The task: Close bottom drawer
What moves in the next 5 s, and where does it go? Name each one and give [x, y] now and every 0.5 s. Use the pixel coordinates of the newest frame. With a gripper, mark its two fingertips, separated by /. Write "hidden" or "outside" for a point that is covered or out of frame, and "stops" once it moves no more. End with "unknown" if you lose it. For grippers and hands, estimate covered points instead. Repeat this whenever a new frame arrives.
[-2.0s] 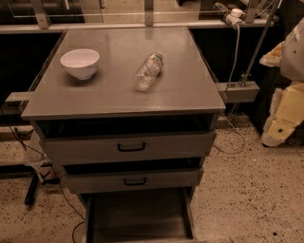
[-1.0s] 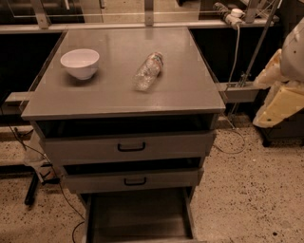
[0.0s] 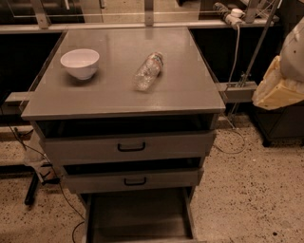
robot gripper with yellow fingers: [253, 100]/[254, 104] [246, 136]/[247, 140] [239, 171]/[241, 176] [232, 198]/[233, 203] [224, 209]/[226, 215] outside outside outside outside outside outside

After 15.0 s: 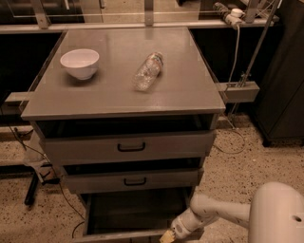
gray drawer with black handle: [139, 215] [139, 215] [139, 212] [138, 209] [138, 208] stops
robot gripper with yellow fingers: [160, 240]/[162, 241] [160, 240]/[162, 241] [160, 233]/[158, 241] [160, 225]/[154, 241] [159, 225]/[154, 241] [159, 228]/[156, 241] [160, 237]/[162, 241] [160, 231]/[162, 235] [160, 227]/[161, 231] stops

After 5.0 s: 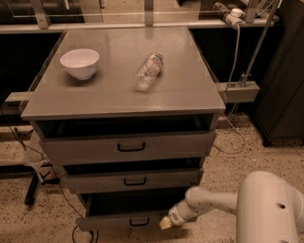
gray drawer with black handle: [138, 206] [138, 204] [138, 202] [137, 200] [137, 199] stops
robot gripper with yellow fingers: [160, 224]/[161, 228] [160, 219]/[158, 230] [160, 214]/[154, 232] [160, 212]/[152, 233] [159, 216]/[155, 230] [157, 221]/[157, 227] [155, 219]/[156, 223] [153, 213]/[154, 217] [151, 208]/[152, 211] [146, 204]/[147, 208] [140, 201]/[141, 204]

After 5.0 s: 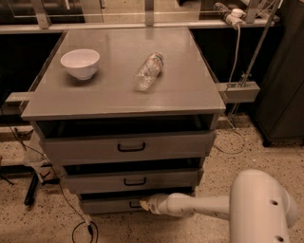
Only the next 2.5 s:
robot gripper with yellow fingers: [140, 201]/[141, 204] [136, 201]/[137, 204] [136, 201]/[137, 204] [136, 201]/[136, 204] [138, 199]/[130, 208] [140, 196]/[123, 212]

